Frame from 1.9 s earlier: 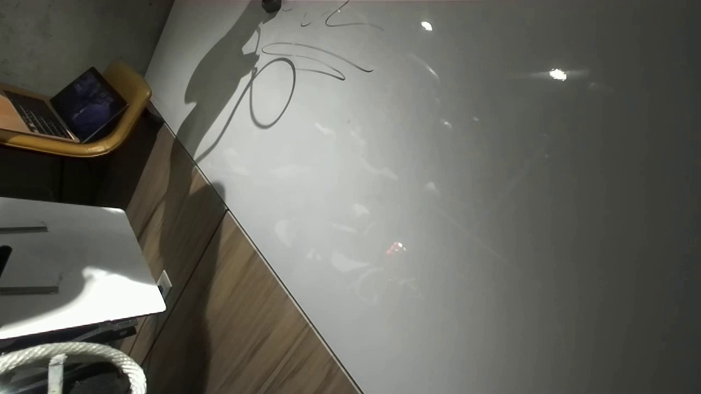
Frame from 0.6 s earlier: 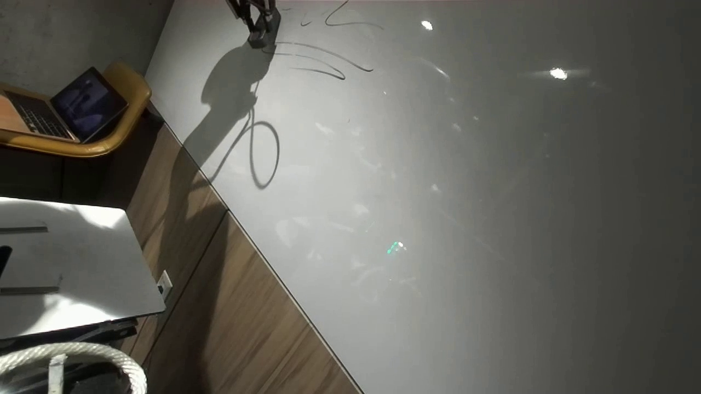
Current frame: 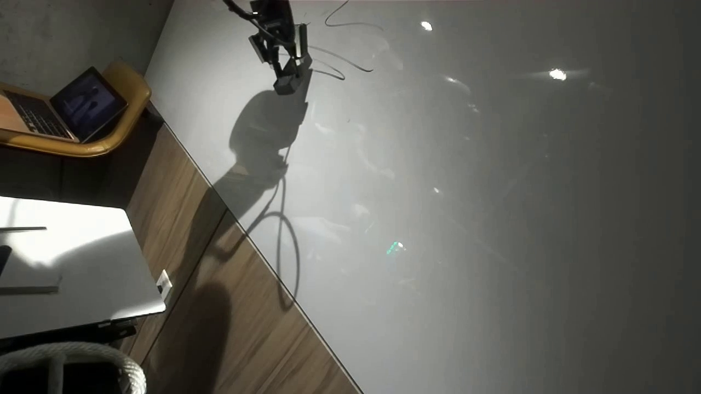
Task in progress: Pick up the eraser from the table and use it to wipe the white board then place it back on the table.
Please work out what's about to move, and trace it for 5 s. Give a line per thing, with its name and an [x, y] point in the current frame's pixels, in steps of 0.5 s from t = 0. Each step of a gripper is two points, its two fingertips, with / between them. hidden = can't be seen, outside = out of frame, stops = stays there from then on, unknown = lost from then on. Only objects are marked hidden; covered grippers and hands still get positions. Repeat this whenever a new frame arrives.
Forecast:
black whiteboard eraser: [292, 76] [355, 57] [376, 53] [359, 47] [323, 36] [293, 20] [271, 10] [267, 8] [285, 5] [322, 3] [379, 6]
gripper: [298, 77]/[282, 79] [383, 50]/[362, 56] [387, 49]/[367, 52] [374, 44]/[355, 47] [327, 34]/[310, 37] [300, 14]/[285, 18] [277, 5]/[263, 7] [274, 6]/[259, 9] outside/[272, 2] outside outside

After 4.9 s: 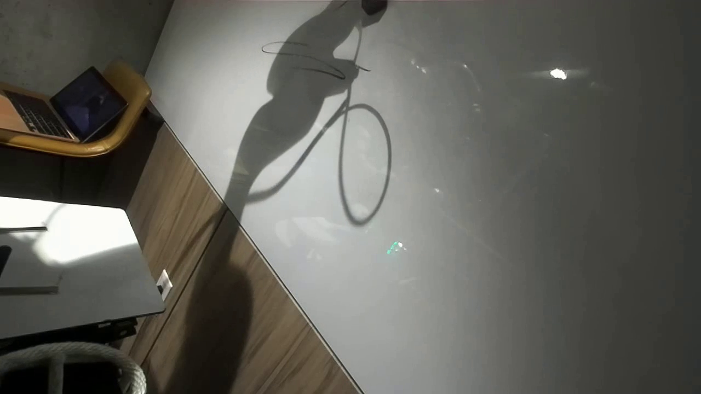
black whiteboard eraser: [373, 3] [406, 19] [393, 21] [362, 22] [338, 25] [318, 37] [338, 63] [357, 88] [394, 111] [375, 121] [322, 108]
gripper: outside [422, 10]/[400, 19] [402, 12]/[381, 20] [373, 13]/[354, 22] [345, 18]/[329, 25] [326, 31]/[310, 36] [325, 48]/[309, 53] [342, 86]/[325, 90] [416, 110]/[393, 114] [394, 122]/[373, 124] [322, 112]/[304, 112]

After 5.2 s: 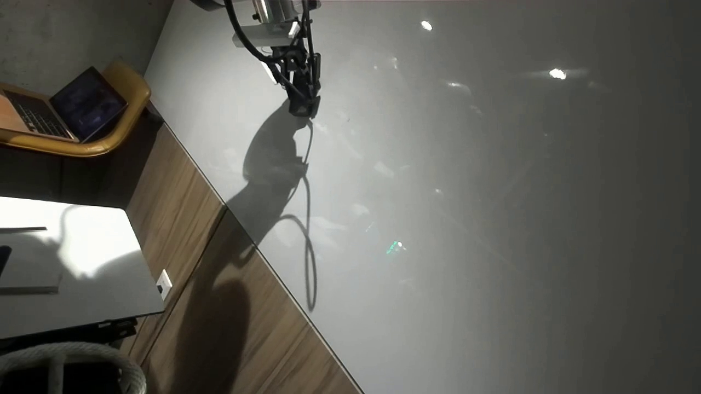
black whiteboard eraser: [305, 100] [285, 80] [256, 70] [249, 70] [267, 65] [312, 56] [353, 64] [332, 80] [331, 81] [332, 77] [316, 72]
gripper: [311, 98]/[294, 99] [293, 77]/[276, 78] [263, 70]/[246, 71] [254, 70]/[238, 71] [273, 64]/[257, 66] [323, 51]/[307, 56] [363, 59]/[345, 66] [334, 83]/[317, 89] [340, 77]/[324, 84] [344, 74]/[328, 81] [324, 64]/[309, 71]

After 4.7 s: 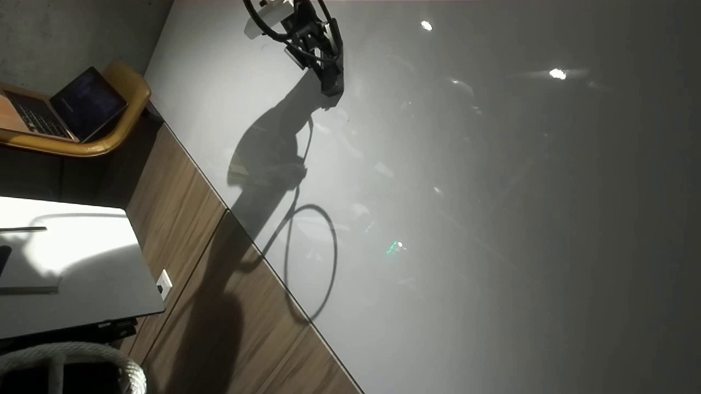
black whiteboard eraser: [332, 76] [308, 70] [285, 65] [268, 65] [265, 78] [262, 90] [251, 120] [240, 151] [219, 186] [185, 220] [133, 229]
gripper: [341, 71]/[325, 78] [312, 61]/[297, 67] [284, 61]/[270, 66] [271, 55]/[258, 59] [264, 58]/[250, 62] [269, 86]/[256, 91] [293, 134]/[277, 140] [257, 162]/[237, 161] [225, 203]/[209, 193] [179, 233]/[167, 219] [127, 241]/[119, 225]

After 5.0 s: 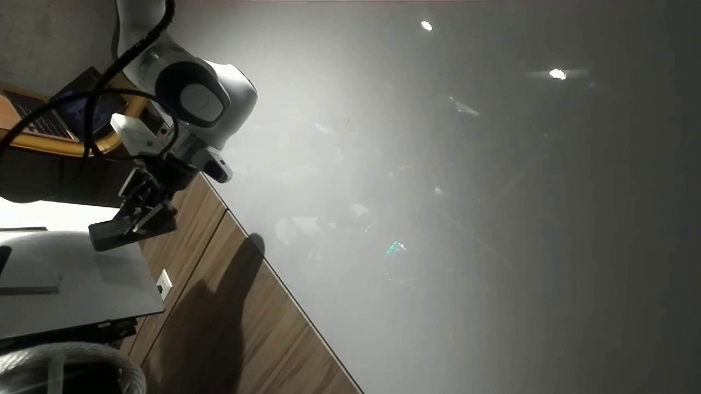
black whiteboard eraser: [133, 229] [132, 231] [132, 234] [133, 237] [133, 241] stops
gripper: [127, 241]/[119, 225] [120, 245]/[113, 229] [127, 245]/[120, 229] [129, 248]/[122, 232] [126, 252]/[120, 236] [125, 257]/[116, 235] [126, 260]/[116, 235] [122, 257]/[112, 231] [117, 247]/[106, 221] [150, 238]/[130, 219] [195, 192]/[167, 173]

